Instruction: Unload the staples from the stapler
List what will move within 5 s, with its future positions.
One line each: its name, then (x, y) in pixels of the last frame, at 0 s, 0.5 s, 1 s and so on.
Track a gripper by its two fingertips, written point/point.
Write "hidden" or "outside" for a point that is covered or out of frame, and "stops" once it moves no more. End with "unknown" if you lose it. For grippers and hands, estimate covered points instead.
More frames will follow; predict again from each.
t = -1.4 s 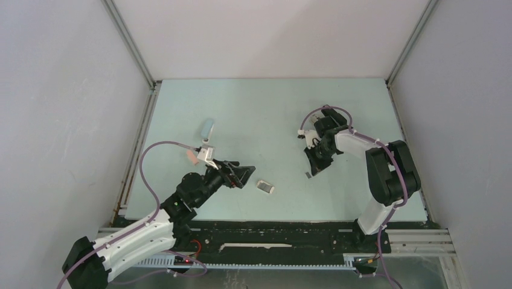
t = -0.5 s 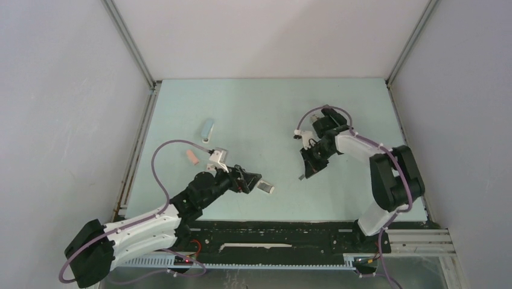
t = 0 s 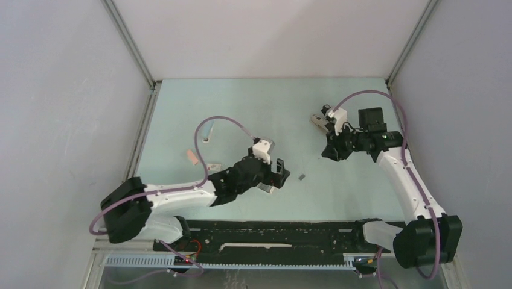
robot's left gripper: (271, 164)/(289, 172) (293, 163)/(308, 172) (305, 169)/(314, 176) (302, 173)/(309, 179) (303, 175)/(307, 178) (302, 176)/(303, 177) (293, 173)/(294, 174) (273, 175)/(275, 176) (267, 176)/(268, 176) (265, 180)/(266, 180) (266, 181)/(267, 182)
robot's right gripper: (323, 154)/(326, 151) (338, 152)/(343, 149) stops

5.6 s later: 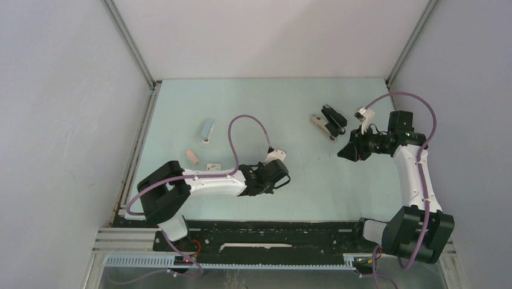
robot's left gripper: (267, 182)/(268, 183) (266, 183)/(268, 184) (266, 183)/(268, 184) (265, 183)/(269, 185) (264, 176)/(268, 177) (237, 171)/(255, 175) (228, 165)/(246, 168) (237, 173)/(252, 175) (242, 180)/(250, 180) (250, 180)/(254, 180) (255, 181)/(257, 181)
robot's right gripper: (338, 154)/(342, 151) (338, 154)/(342, 151) (338, 154)/(342, 151) (338, 154)/(342, 151) (338, 154)/(341, 151) (328, 158)/(331, 153) (311, 167)/(312, 150) (303, 176)/(303, 160) stops

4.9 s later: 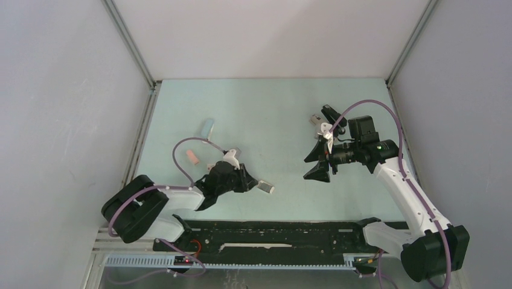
robot's left gripper: (254, 181)/(257, 181) (257, 183)/(258, 183) (259, 184)/(259, 184) (263, 186)/(264, 186) (258, 180)/(262, 180) (234, 165)/(243, 164) (218, 160)/(228, 157) (209, 170)/(220, 165) (203, 168)/(213, 161) (205, 167)/(211, 163) (212, 163)/(212, 163)

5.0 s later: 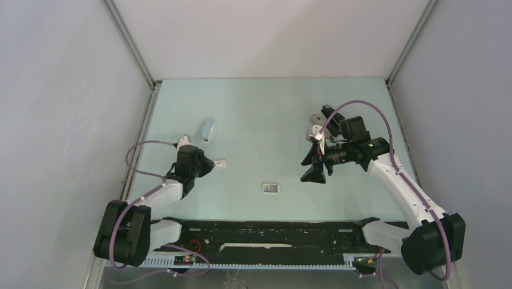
white staple box sleeve: (218, 163) (223, 160) (246, 170) (282, 171) (300, 175) (300, 177) (298, 178) stops
robot's left gripper: (212, 162)/(212, 162) (220, 157)/(220, 157) (244, 166)/(244, 166) (282, 166)/(282, 166) (304, 170)/(304, 170) (296, 165)/(301, 167) (252, 140)/(269, 147) (228, 166)/(247, 172) (226, 167)/(244, 174) (234, 170)/(251, 179) (247, 169)/(261, 188)
robot's right gripper: (301, 179)/(301, 164) (301, 179)/(301, 164) (301, 178)/(302, 163) (310, 170)/(313, 155) (311, 169)/(315, 154) (311, 169)/(315, 154) (318, 187)/(313, 164) (311, 185)/(296, 170) (308, 181)/(294, 169) (305, 182)/(296, 174) (303, 183)/(296, 175)

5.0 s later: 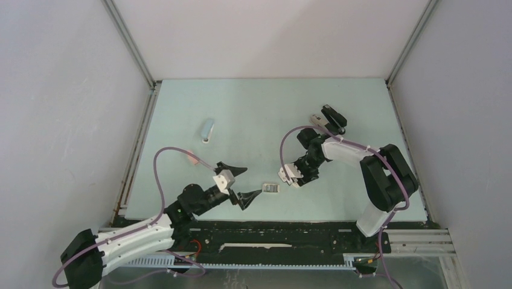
open staple box tray: (271, 188) (271, 188) (271, 188) (271, 188) (271, 188) (271, 188) (272, 189) (275, 191) (278, 192) stops
robot's left gripper: (248, 169)/(261, 189) (255, 179)/(265, 201) (261, 180)/(268, 202) (264, 179)/(271, 199) (266, 178)/(272, 195) (270, 181)/(273, 193) (271, 185)/(274, 193) (274, 188)/(277, 195) (278, 189)/(280, 196) (281, 188)/(284, 195) (282, 188)/(284, 194)

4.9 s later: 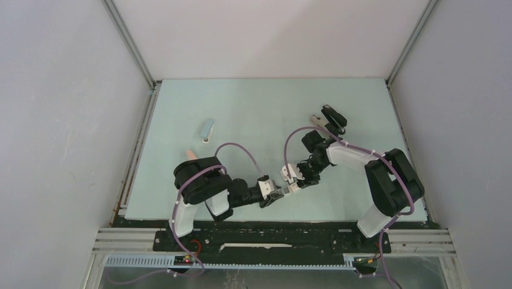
robot's left gripper: (282, 188)/(284, 194) (283, 187)/(285, 194) (284, 188)/(286, 194) (284, 188)/(287, 194) (284, 187)/(286, 194) (284, 186)/(286, 193) (284, 185)/(286, 191) (286, 186)/(288, 192) (288, 187)/(289, 193) (285, 181)/(291, 194) (278, 174)/(288, 192)
robot's right gripper: (301, 188)/(298, 181) (300, 188)/(297, 182) (300, 188)/(297, 182) (300, 188)/(297, 182) (300, 188)/(297, 182) (300, 188)/(297, 182) (300, 188)/(297, 182) (301, 188)/(297, 182) (300, 189)/(297, 183) (301, 191)/(295, 181) (307, 185)/(301, 170)

